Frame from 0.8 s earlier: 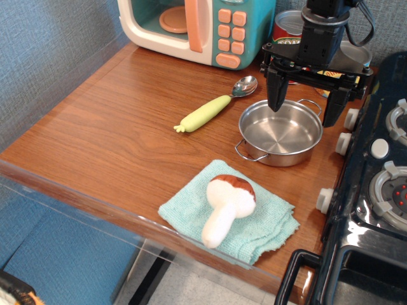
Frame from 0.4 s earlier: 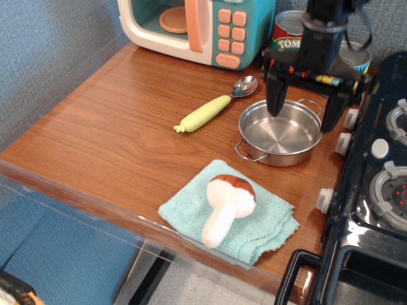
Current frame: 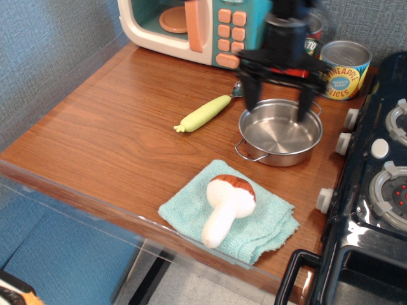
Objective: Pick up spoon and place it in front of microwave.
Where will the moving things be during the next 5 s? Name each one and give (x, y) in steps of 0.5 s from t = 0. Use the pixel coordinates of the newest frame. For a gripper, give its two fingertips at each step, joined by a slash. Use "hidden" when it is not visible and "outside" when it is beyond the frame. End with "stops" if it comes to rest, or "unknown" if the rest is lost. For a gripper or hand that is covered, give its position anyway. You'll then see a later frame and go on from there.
spoon with green handle: (216, 105) (216, 105) (216, 105) (215, 105) (214, 105) (215, 107) (211, 97) (187, 73) (138, 76) (130, 87) (129, 88)
black robot gripper: (250, 111)/(300, 122) (203, 99)/(244, 111) (177, 94)/(212, 106) (181, 98)/(217, 110) (185, 102)/(222, 114) (193, 111)/(221, 120) (194, 104)/(216, 112) (172, 79)/(193, 86) (124, 85)/(143, 91) (113, 95)/(137, 101) (107, 95)/(140, 102)

